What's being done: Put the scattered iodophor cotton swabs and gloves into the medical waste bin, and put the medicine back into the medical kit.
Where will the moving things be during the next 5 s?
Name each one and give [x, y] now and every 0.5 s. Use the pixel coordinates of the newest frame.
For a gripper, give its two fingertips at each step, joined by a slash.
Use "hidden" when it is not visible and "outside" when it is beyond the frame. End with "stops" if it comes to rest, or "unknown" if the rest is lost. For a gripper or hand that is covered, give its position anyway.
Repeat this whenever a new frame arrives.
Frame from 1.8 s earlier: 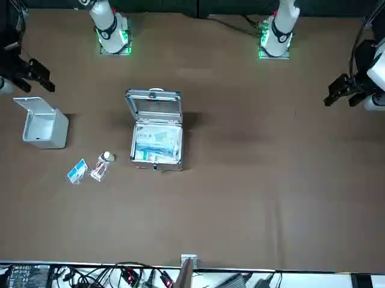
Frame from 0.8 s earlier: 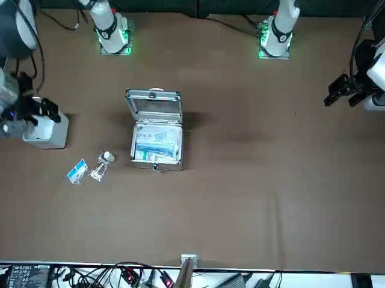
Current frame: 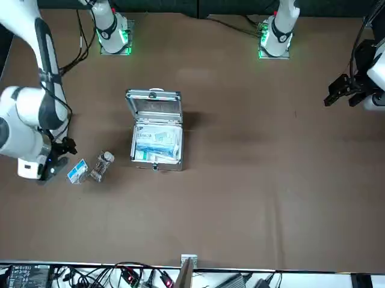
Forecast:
blue and white glove packet: [77, 172] [77, 172] [77, 172] [77, 172] [77, 172] [78, 173] [76, 174] [71, 172] [66, 170] [57, 159] [43, 140]
left gripper: [76, 152]/[61, 163] [78, 159]/[66, 171] [79, 163]/[69, 175] [79, 165]/[72, 176] [78, 168]/[73, 175] [75, 172]/[73, 174] [71, 173]/[69, 175] [65, 169]/[63, 171] [58, 165]/[57, 168] [49, 152]/[47, 155] [35, 132]/[33, 135]

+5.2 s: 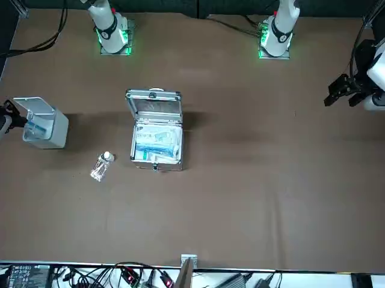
blue and white glove packet: [36, 130] [40, 130] [46, 134] hidden hidden hidden [46, 134] stops
clear packet of iodophor swabs: [100, 169] [100, 169] [100, 169] [100, 169] [100, 169] [100, 169] [100, 169] [100, 169] [100, 168] [99, 169] [93, 172]
left gripper: [28, 121]/[26, 124] [32, 116]/[29, 123] [38, 117]/[27, 134] [64, 131]/[53, 150] [86, 141]/[76, 160] [99, 143]/[90, 160] [105, 145]/[95, 161] [107, 149]/[99, 161] [105, 154]/[101, 160] [104, 157]/[101, 160] [98, 159]/[96, 161]

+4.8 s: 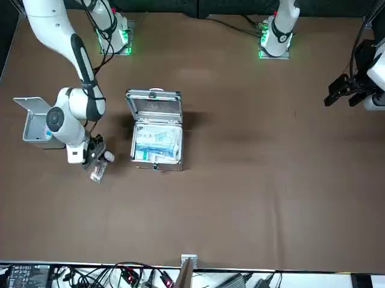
clear packet of iodophor swabs: [99, 170] [81, 174] [55, 164] [42, 144] [42, 136] [43, 128] [45, 123] [46, 124] hidden hidden hidden
left gripper: [103, 158]/[101, 160] [87, 161]/[85, 163] [61, 150]/[59, 152] [48, 133]/[45, 135] [45, 122]/[38, 131] [42, 111]/[32, 126] [44, 110]/[31, 128] [69, 132]/[53, 145] [99, 148]/[84, 158] [113, 153]/[100, 161] [114, 153]/[104, 161]

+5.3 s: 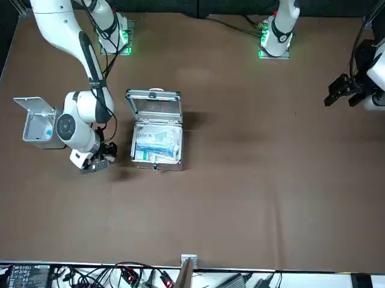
small white medicine bottle: [109, 157] [110, 156] [105, 154] [129, 150] [155, 145] [163, 150] [163, 155] [158, 158] stops
left gripper: [115, 154]/[106, 161] [114, 155]/[108, 160] [109, 153]/[103, 157] [133, 148]/[126, 152] [159, 143]/[153, 148] [167, 149]/[160, 153] [168, 155]/[161, 159] [169, 156]/[158, 161] [165, 157]/[154, 161] [129, 147]/[110, 148] [94, 131]/[71, 131]

